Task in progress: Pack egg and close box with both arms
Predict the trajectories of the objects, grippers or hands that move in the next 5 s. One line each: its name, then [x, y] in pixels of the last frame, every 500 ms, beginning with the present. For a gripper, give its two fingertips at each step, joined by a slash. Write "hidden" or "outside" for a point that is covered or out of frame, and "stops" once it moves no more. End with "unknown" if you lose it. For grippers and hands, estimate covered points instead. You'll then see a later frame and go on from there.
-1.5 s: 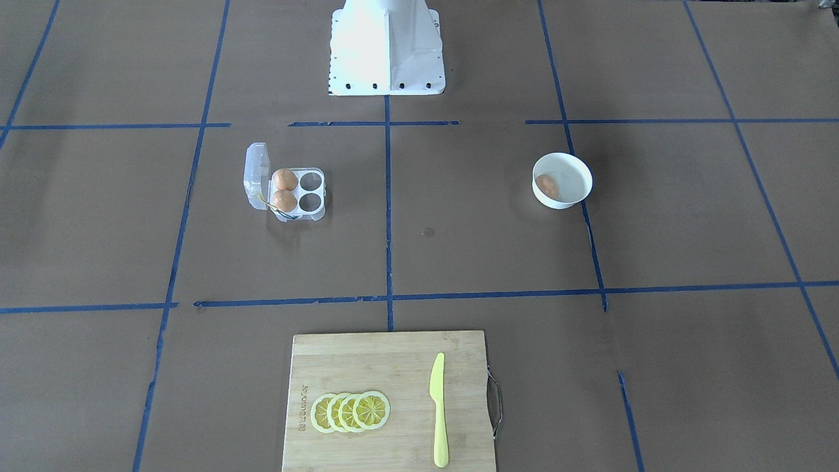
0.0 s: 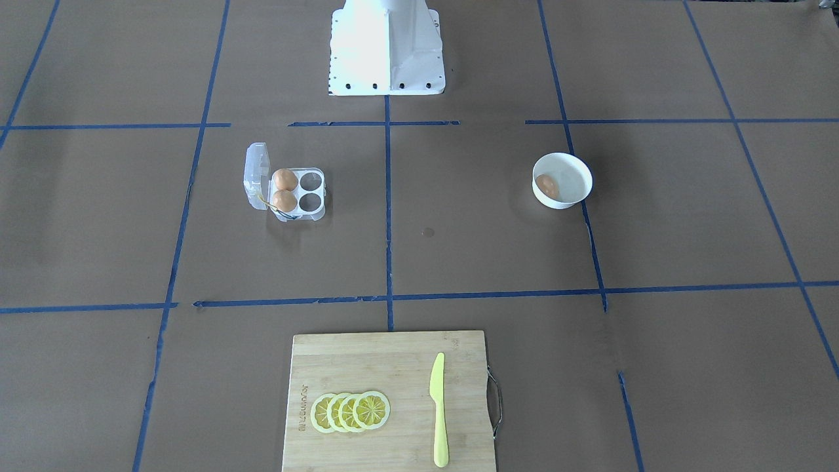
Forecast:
robot's left gripper: outside outside/[838, 201] [729, 213]/[683, 180] [617, 188]/[579, 175] [592, 181]/[563, 177] [581, 188]/[553, 185] [572, 190]/[545, 187] [569, 189]/[542, 186] stops

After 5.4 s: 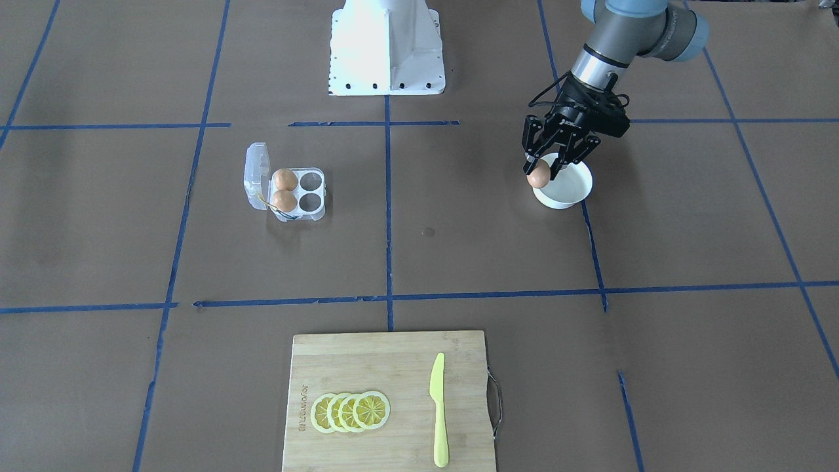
brown egg: [537, 174] [448, 190] [382, 184] [319, 176] [314, 177] stops
robot's left gripper: [550, 178]/[530, 173] [461, 197]/[439, 188] [370, 188]/[352, 170] [326, 186]/[314, 167] [312, 188]/[303, 170] [307, 184]/[299, 166] [309, 186]/[297, 160] [311, 185]/[295, 149] [315, 194]/[297, 155] [427, 226]/[397, 186] [714, 276]/[652, 237]

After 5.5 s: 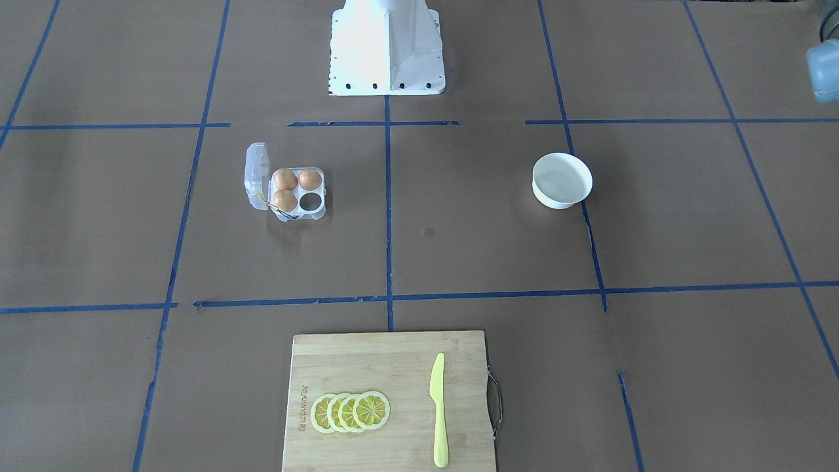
robot's right gripper: outside outside [60, 180]/[8, 192] [171, 172]/[129, 178] [242, 174]/[239, 174] [262, 175]/[262, 175] [201, 194]/[201, 194] [90, 204]/[72, 206] outside outside outside

